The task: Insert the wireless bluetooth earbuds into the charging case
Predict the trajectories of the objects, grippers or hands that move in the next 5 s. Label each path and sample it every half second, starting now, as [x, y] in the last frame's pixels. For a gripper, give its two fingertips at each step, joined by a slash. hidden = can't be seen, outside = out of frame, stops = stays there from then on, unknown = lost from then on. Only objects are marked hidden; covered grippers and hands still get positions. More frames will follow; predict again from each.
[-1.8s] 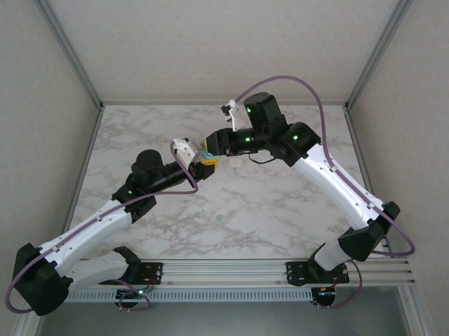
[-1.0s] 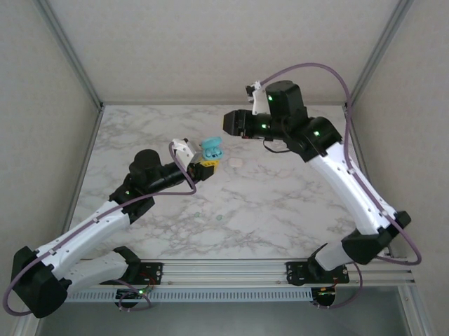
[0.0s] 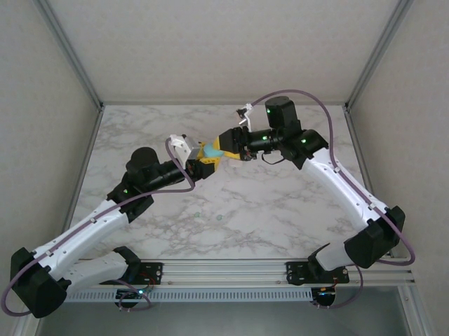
blue earbud charging case: [213, 150] [224, 149] [236, 148] [249, 156] [256, 170] [254, 173] [251, 176] stops
robot's left gripper: [213, 149]/[219, 156] [215, 147]/[220, 155] [212, 148]/[221, 161] [203, 144]/[217, 156] [181, 141]/[205, 150] [171, 145]/[197, 149] [174, 146]/[200, 149] [187, 152]/[204, 158] [191, 163]/[203, 172] [192, 166]/[201, 174] [196, 168]/[202, 173]
robot's right gripper: [213, 148]/[219, 154] [213, 150]/[215, 154] [220, 151]/[223, 154] [257, 151]/[259, 155] [254, 172]/[258, 176] [244, 172]/[248, 175] [248, 176]/[255, 181] [255, 161]/[267, 166] [259, 163]/[271, 168] [259, 165]/[272, 171] [258, 166]/[271, 172]

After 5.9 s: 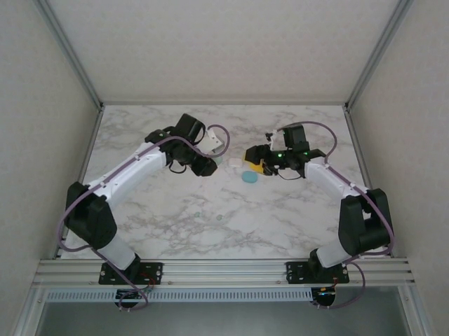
mint green earbud charging case: [215, 160] [217, 158] [218, 158] [220, 158] [221, 151] [221, 142] [222, 133] [220, 132] [218, 134] stops
robot's left gripper: [208, 163]/[214, 169] [211, 162]/[216, 168] [211, 162]/[217, 168] [211, 161]/[218, 170] [194, 146]/[209, 159] [200, 137]/[213, 150] [206, 140]/[217, 157] [210, 136]/[220, 152] [213, 132]/[221, 145] [215, 131]/[222, 143] [215, 129]/[222, 141]
robot's right gripper: [242, 160]/[249, 166] [227, 150]/[232, 156] [216, 155]/[221, 160] [217, 159]/[220, 162] [229, 139]/[231, 143] [231, 129]/[231, 133] [227, 131]/[227, 136] [224, 132]/[224, 137] [222, 134]/[222, 139] stops

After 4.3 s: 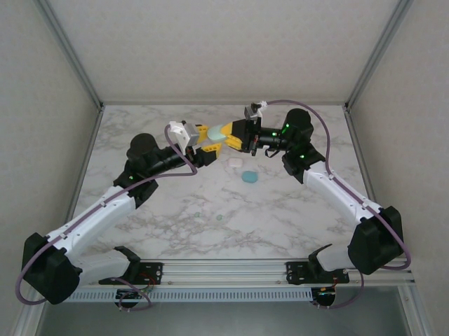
mint green earbud charging case: [217, 133] [217, 132] [215, 133] [215, 132] [215, 132] [220, 142] [222, 150] stops
robot's left gripper: [214, 131]/[221, 144] [215, 130]/[222, 142] [214, 129]/[222, 141] [214, 128]/[222, 140] [214, 129]/[220, 138] [219, 140]/[224, 149] [220, 149]/[224, 157] stops
robot's right gripper: [222, 134]/[221, 138] [221, 133]/[221, 138] [220, 134]/[219, 138] [219, 133]/[219, 137] [219, 132]/[218, 137] [220, 137]/[223, 146] [227, 146]/[235, 151] [226, 146]/[232, 151] [224, 149]/[226, 155] stops

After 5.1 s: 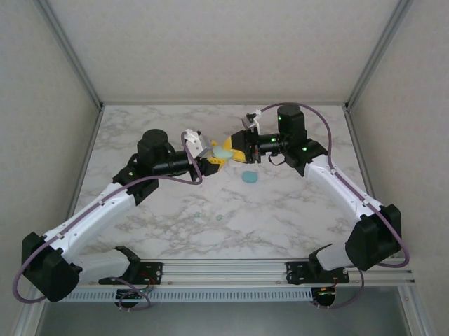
mint green earbud charging case: [222, 152] [223, 152] [223, 151] [222, 148] [222, 143] [223, 140] [223, 141] [223, 144] stops
robot's left gripper: [221, 150]/[225, 159] [221, 149]/[225, 158] [223, 148]/[226, 158] [222, 144]/[227, 157] [220, 139]/[227, 153] [220, 135]/[227, 148] [221, 140]/[226, 149] [221, 145]/[225, 153] stops
robot's right gripper: [224, 148]/[226, 155] [223, 147]/[224, 154] [224, 150]/[225, 156] [223, 151]/[223, 155] [223, 142]/[223, 146] [223, 142]/[223, 146] [223, 144]/[223, 149] [231, 141]/[240, 144] [239, 151]/[249, 146] [233, 159]/[242, 150] [228, 158]/[237, 150]

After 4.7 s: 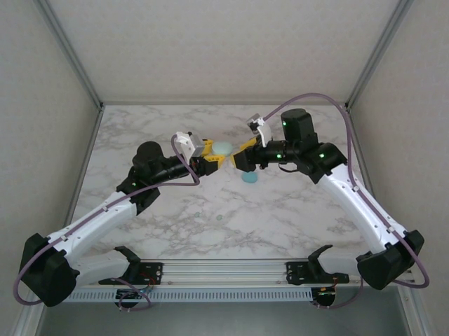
mint green earbud charging case: [222, 148] [222, 147] [220, 146] [219, 146] [221, 147] [214, 146] [197, 146] [183, 147] [178, 151] stops
robot's left gripper: [219, 147]/[223, 155] [219, 146]/[223, 154] [217, 144]/[222, 152] [216, 144]/[221, 153] [218, 150]/[222, 158] [210, 148]/[215, 156] [197, 148]/[203, 155] [180, 151]/[186, 157] [174, 155]/[182, 161] stops
robot's right gripper: [230, 159]/[239, 150] [228, 156]/[237, 149] [227, 155]/[237, 149] [227, 154]/[237, 150] [229, 142]/[240, 140] [243, 144]/[256, 142] [238, 178]/[248, 179] [228, 198]/[239, 198] [218, 219]/[227, 217] [215, 219]/[226, 218] [212, 220]/[222, 215]

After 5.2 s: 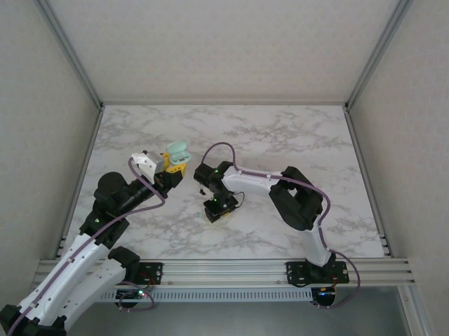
robot's right gripper: [214, 221]/[222, 217] [227, 219]/[233, 216] [227, 208]/[236, 207] [223, 213]/[231, 209] [236, 215]/[243, 213] [243, 210]/[250, 208] [237, 210]/[247, 211] [236, 209]/[245, 211] [235, 208]/[243, 209] stops

